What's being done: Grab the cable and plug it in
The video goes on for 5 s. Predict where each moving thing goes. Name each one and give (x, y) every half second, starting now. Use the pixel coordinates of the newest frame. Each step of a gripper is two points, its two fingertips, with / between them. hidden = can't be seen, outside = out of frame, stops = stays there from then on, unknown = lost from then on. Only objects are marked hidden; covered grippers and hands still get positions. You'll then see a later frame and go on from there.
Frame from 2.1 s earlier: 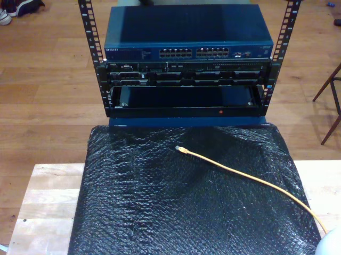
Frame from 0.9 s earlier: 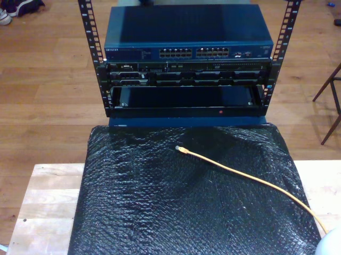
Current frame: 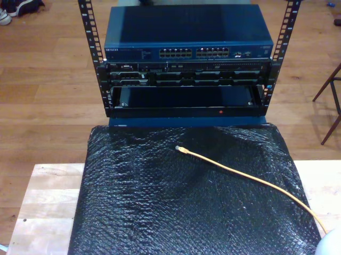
robot's left gripper: outside outside outside outside outside outside (28, 225)/outside (29, 222)/outside (51, 206)/(28, 239) (49, 200)/(26, 234) (49, 200)/(27, 234)
robot's right gripper: outside outside outside outside outside outside outside outside outside (311, 110)/(309, 83) (295, 121)/(297, 93)

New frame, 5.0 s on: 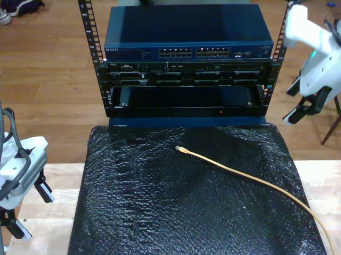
robot's left gripper: (49, 200)/(27, 234) (53, 200)/(33, 234) (55, 201)/(35, 234) (62, 201)/(42, 233) (68, 201)/(49, 232) (71, 202)/(53, 232) (75, 203)/(57, 233) (75, 203)/(58, 233) (75, 206)/(58, 235) stops
robot's right gripper: (295, 121)/(297, 93) (271, 143)/(279, 116) (261, 155)/(272, 128) (242, 159)/(253, 132) (227, 157)/(237, 129) (216, 158)/(226, 130) (198, 166)/(206, 138) (190, 165)/(197, 139) (182, 165)/(188, 140) (188, 162)/(195, 137) (187, 161)/(194, 139)

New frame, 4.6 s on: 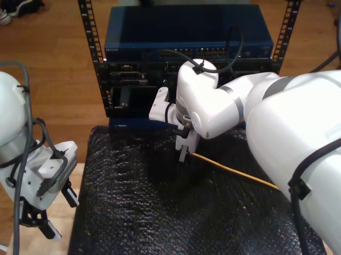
yellow ethernet cable: (264, 182) (264, 182) (264, 182) (264, 182) (264, 182) (264, 182) (264, 182) (264, 182) (269, 177) (274, 172) (279, 170)
robot's left gripper: (75, 206)/(58, 236) (76, 207)/(59, 236) (76, 207)/(59, 237) (76, 207)/(59, 237) (76, 207)/(59, 237) (76, 207)/(59, 237) (76, 208)/(59, 238) (76, 208)/(59, 238) (76, 208)/(59, 238) (84, 203)/(68, 232) (127, 168)/(114, 199)
robot's right gripper: (188, 162)/(195, 137) (187, 161)/(193, 139) (188, 159)/(193, 143) (194, 156)/(198, 144) (191, 153)/(195, 141) (189, 155)/(192, 145) (189, 155)/(191, 149) (189, 156)/(191, 149) (191, 154)/(192, 150) (201, 138)/(202, 134) (205, 137)/(205, 132)

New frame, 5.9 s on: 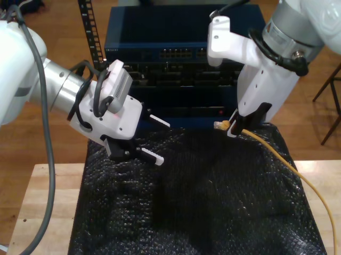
yellow ethernet cable: (289, 166) (283, 164) (283, 162) (280, 163) (274, 162) (272, 162) (272, 162) (272, 162) (271, 163) (270, 166) (268, 166)
robot's left gripper: (168, 131)/(161, 161) (184, 112)/(179, 142) (196, 107)/(192, 138) (202, 103)/(196, 134) (202, 102)/(196, 134) (202, 107)/(198, 130) (203, 115)/(200, 131) (203, 114)/(201, 129) (204, 118)/(202, 129) (204, 123)/(204, 128) (204, 120)/(204, 124)
robot's right gripper: (237, 132)/(237, 127) (233, 126)/(233, 121) (235, 125)/(235, 119) (229, 124)/(229, 119) (221, 123)/(221, 118) (218, 122)/(218, 117) (219, 122)/(219, 117) (218, 123)/(218, 118) (218, 124)/(218, 119) (217, 125)/(217, 120) (212, 132)/(209, 100)

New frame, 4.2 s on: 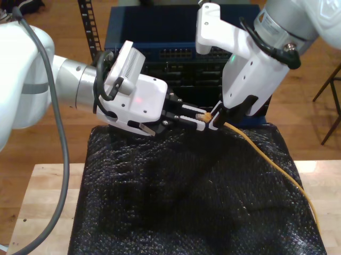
yellow ethernet cable: (271, 163) (269, 169) (268, 164) (267, 158) (266, 154) (264, 152) (262, 150) (259, 148) (257, 146) stops
robot's left gripper: (204, 119)/(202, 128) (204, 123)/(204, 127) (201, 117)/(200, 121) (194, 105)/(193, 108) (188, 99)/(187, 101) (186, 96)/(184, 98) (185, 96)/(183, 97) (174, 83)/(171, 84) (172, 84)/(169, 86) (174, 87)/(171, 88) (175, 87)/(171, 89)
robot's right gripper: (218, 124)/(218, 119) (212, 128)/(212, 120) (213, 124)/(208, 89) (217, 119)/(211, 82) (228, 108)/(218, 62) (232, 104)/(223, 55) (234, 98)/(226, 47) (242, 88)/(233, 31) (251, 81)/(241, 17) (239, 89)/(232, 27) (238, 93)/(231, 32)

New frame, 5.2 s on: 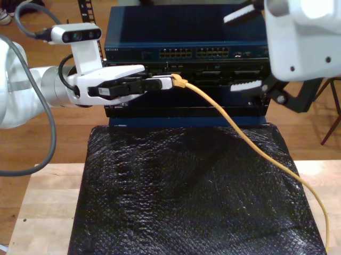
yellow ethernet cable: (256, 149) (256, 149) (256, 149) (255, 149) (252, 153) (250, 155) (249, 155) (248, 154) (249, 150) (252, 147) (256, 146)
robot's left gripper: (174, 88)/(171, 89) (173, 88)/(170, 89) (174, 87)/(170, 89) (173, 86)/(170, 87) (171, 88)/(167, 88) (170, 89)/(165, 89) (169, 89)/(164, 89) (168, 89)/(163, 89) (165, 83)/(160, 83) stops
robot's right gripper: (240, 88)/(233, 26) (244, 81)/(237, 15) (212, 99)/(203, 39) (198, 110)/(188, 52) (186, 106)/(177, 51) (187, 108)/(178, 53) (169, 103)/(164, 70) (169, 98)/(165, 65) (176, 92)/(172, 58) (175, 92)/(171, 63) (174, 90)/(171, 67)

